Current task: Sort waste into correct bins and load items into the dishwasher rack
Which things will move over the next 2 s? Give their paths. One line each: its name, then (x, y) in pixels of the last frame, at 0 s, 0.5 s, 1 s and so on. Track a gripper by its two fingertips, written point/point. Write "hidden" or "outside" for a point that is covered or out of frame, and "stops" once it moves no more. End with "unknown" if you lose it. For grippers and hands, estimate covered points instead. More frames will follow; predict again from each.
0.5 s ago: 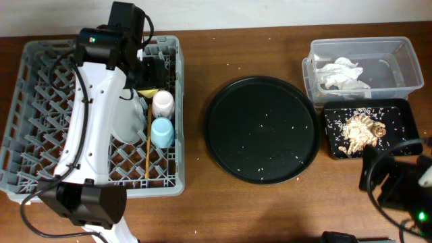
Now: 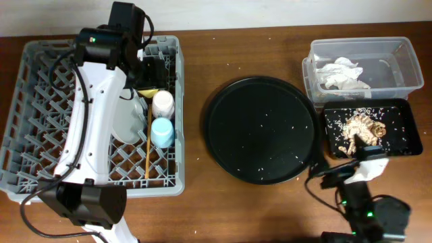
robot's left gripper: (120, 85)/(159, 82) (121, 85)/(159, 82) (118, 39)/(158, 40) (102, 158)/(139, 155) (98, 157)/(137, 154)
robot's right gripper: (316, 139)/(354, 134) (299, 150)/(332, 144) stops

